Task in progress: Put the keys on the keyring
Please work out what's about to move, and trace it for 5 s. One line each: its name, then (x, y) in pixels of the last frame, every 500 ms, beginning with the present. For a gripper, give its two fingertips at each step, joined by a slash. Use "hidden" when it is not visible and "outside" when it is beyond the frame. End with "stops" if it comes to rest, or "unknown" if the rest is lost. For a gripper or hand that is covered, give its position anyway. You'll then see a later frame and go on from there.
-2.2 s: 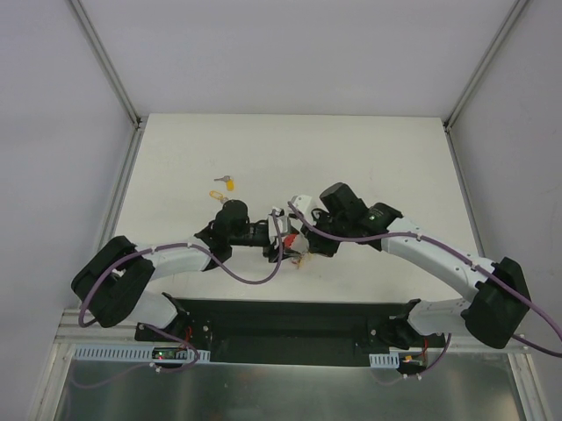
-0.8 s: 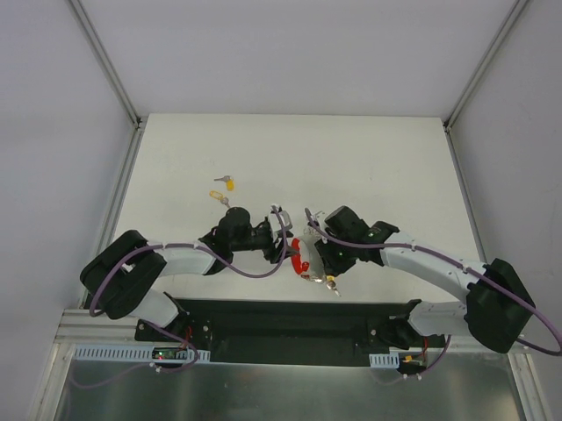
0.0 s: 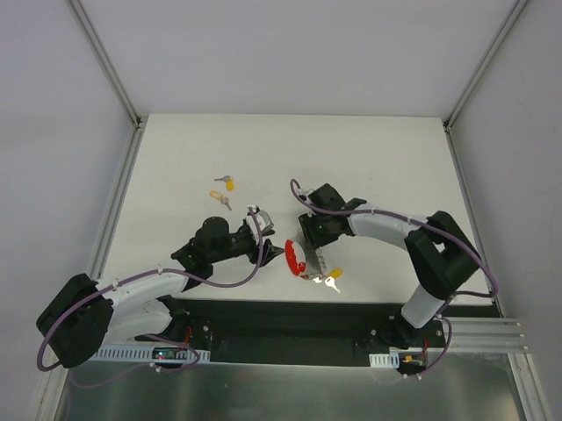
metal key holder with red handle: (304, 255) (301, 255) (302, 253) (303, 255) (304, 257) (304, 258) (296, 257) (292, 257) stops
key with yellow tag: (333, 279) (332, 278) (331, 278) (331, 277) (330, 276) (331, 268) (325, 256) hidden hidden hidden hidden
robot's left gripper: (276, 232)/(285, 249) (271, 234)/(281, 251) (277, 231)/(287, 248) (294, 234)/(303, 249) (292, 245)/(302, 259) (288, 244)/(298, 258) (276, 241)/(289, 254) (271, 228)/(288, 245) (266, 226)/(285, 243) (267, 228)/(285, 244) (282, 233)/(297, 250)
robot's right gripper: (308, 248)/(316, 244) (298, 229)/(306, 223) (329, 265)/(334, 262) (322, 276)/(328, 272) (327, 273)/(332, 270) (333, 259)/(339, 258) (331, 251)/(338, 249) (315, 258)/(321, 254) (313, 264)/(319, 261) (309, 275)/(314, 272) (325, 257)/(333, 254)

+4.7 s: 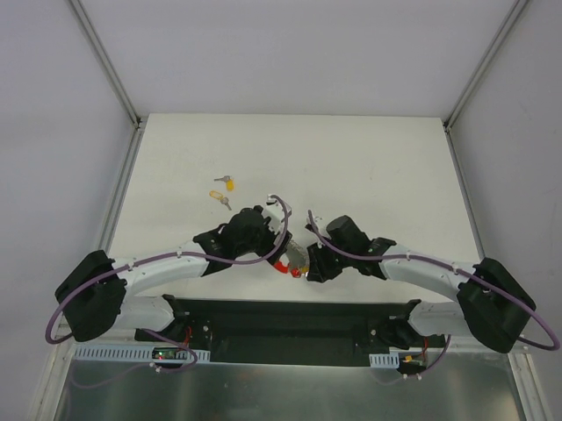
metal key holder with red handle: (290, 256) (287, 256) (286, 255) (285, 254) (286, 253) (286, 253) (286, 253) (286, 253) (282, 250) (280, 243) (286, 237)
key with yellow tag: hidden (319, 254) (319, 254) hidden hidden hidden hidden hidden hidden hidden (291, 235)
robot's left gripper: (270, 231)/(288, 248) (298, 236)/(310, 253) (314, 247)/(318, 254) (315, 253)/(318, 259) (314, 258)/(316, 263) (312, 257)/(315, 262) (312, 259)/(314, 263) (312, 258)/(313, 258) (303, 252)/(303, 252) (287, 225)/(287, 226) (291, 219)/(291, 220)
robot's right gripper: (308, 277)/(313, 274) (344, 246)/(362, 244) (359, 243)/(385, 245) (362, 244)/(388, 246) (365, 249)/(391, 251) (366, 251)/(392, 253) (367, 253)/(393, 255) (367, 252)/(393, 254) (351, 244)/(376, 244) (343, 226)/(366, 224) (315, 223)/(330, 215)

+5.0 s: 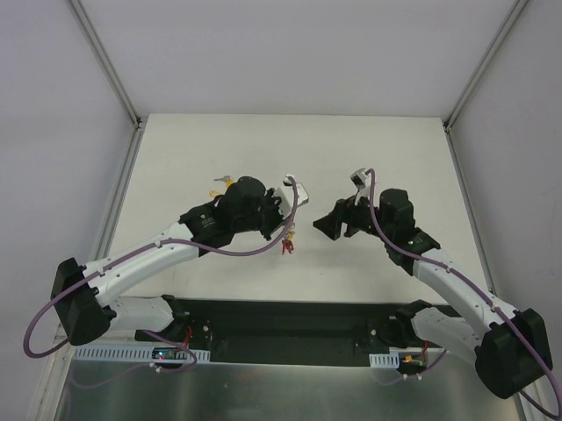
robot's right gripper: (314, 222)/(329, 214) (306, 225)/(312, 214) (298, 231)/(301, 222) (295, 233)/(299, 224) (292, 233)/(294, 227) (291, 232)/(291, 231) (292, 231)/(292, 231) (291, 237)/(291, 236) (294, 242)/(297, 231) (295, 226)/(298, 215) (291, 232)/(293, 223)

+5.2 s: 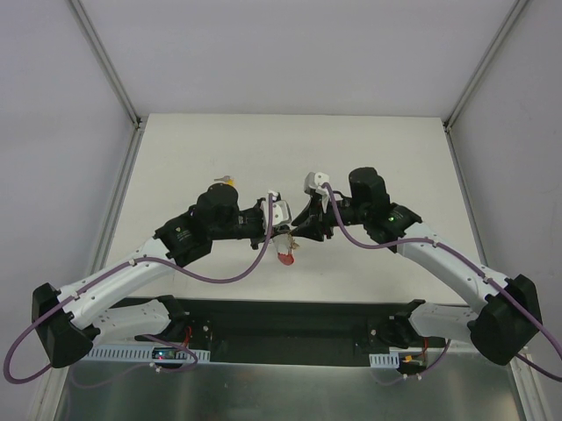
metal key holder with red handle: (284, 246) (283, 246) (286, 252) (291, 268) (292, 268) (292, 268) (292, 268) (290, 268) (286, 266) (282, 265) (284, 271)
key with yellow tag: (293, 244) (290, 246) (301, 252) (329, 265) (329, 265) (329, 265) (329, 265) (325, 264) (317, 263) (309, 261) hidden
robot's left gripper: (291, 228)/(291, 229) (289, 229)/(289, 230) (288, 226)/(288, 228) (284, 225)/(287, 233) (301, 252)/(307, 265) (322, 257)/(326, 266) (325, 268)/(326, 273) (324, 272)/(324, 274) (322, 272)/(322, 272) (310, 259)/(310, 260) (315, 271)/(315, 272)
robot's right gripper: (291, 232)/(292, 224) (292, 233)/(292, 233) (294, 231)/(294, 231) (296, 227)/(296, 227) (330, 239)/(352, 228) (362, 235)/(390, 242) (364, 235)/(393, 243) (364, 235)/(393, 242) (363, 235)/(391, 242) (350, 234)/(375, 235) (349, 234)/(374, 236)

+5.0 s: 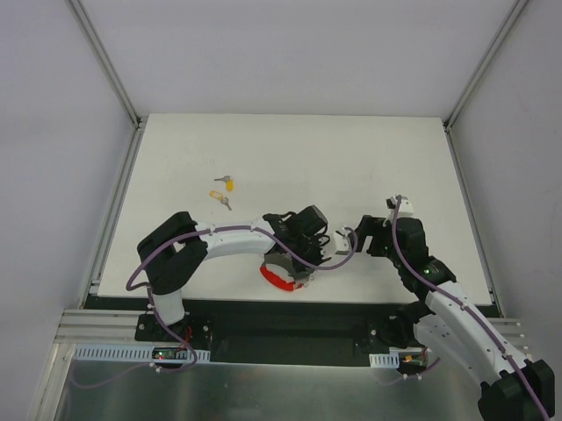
metal key holder with red handle: (284, 271) (283, 253) (287, 258) (291, 264) (289, 265) (286, 266) (282, 267) (286, 262) (290, 265) stops
key with yellow tag: hidden (310, 243) (303, 252) (297, 262) (293, 263) (291, 262) (289, 261) (292, 257) (297, 259) stops
robot's left gripper: (314, 270)/(315, 271) (309, 239)/(309, 240) (299, 244)/(299, 245) (294, 252)/(294, 253) (292, 253)/(292, 254) (291, 252)/(291, 253) (289, 251)/(289, 253) (286, 236)/(287, 239) (283, 235)/(286, 248) (293, 246)/(293, 257) (294, 254)/(294, 255)
robot's right gripper: (349, 235)/(374, 236) (345, 234)/(368, 234) (318, 245)/(332, 231) (303, 244)/(308, 226) (294, 257)/(295, 239) (291, 256)/(291, 248) (291, 253)/(291, 253) (292, 244)/(292, 244) (296, 250)/(296, 250) stops

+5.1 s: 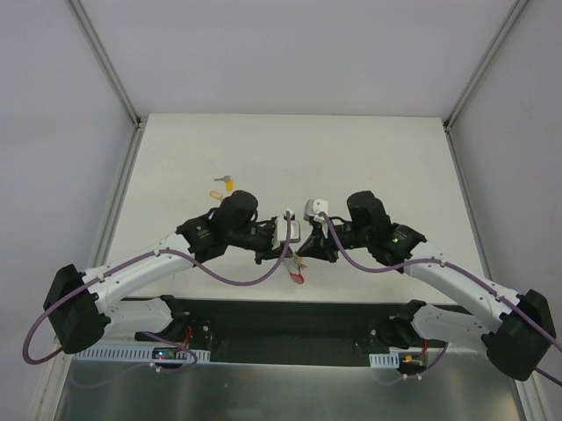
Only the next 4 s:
metal key holder with red handle: (294, 267) (294, 263) (299, 260) (299, 260) (298, 262) (297, 261) (297, 260) (295, 255) (291, 244)
key with yellow tag: (300, 262) (300, 257) (303, 255) (304, 254) (305, 256) (305, 254) (305, 251) (303, 246) (300, 242)
robot's left gripper: (294, 254)/(294, 254) (292, 244)/(292, 245) (292, 235)/(292, 235) (290, 236)/(293, 251) (300, 243)/(300, 249) (299, 247)/(299, 248) (297, 237)/(297, 238) (295, 235)/(295, 236) (291, 225)/(292, 226)
robot's right gripper: (298, 252)/(298, 252) (300, 244)/(300, 244) (303, 244)/(303, 244) (304, 245)/(304, 245) (304, 247)/(304, 247) (304, 247)/(304, 247) (306, 242)/(306, 242) (302, 236)/(302, 236) (303, 237)/(303, 237)

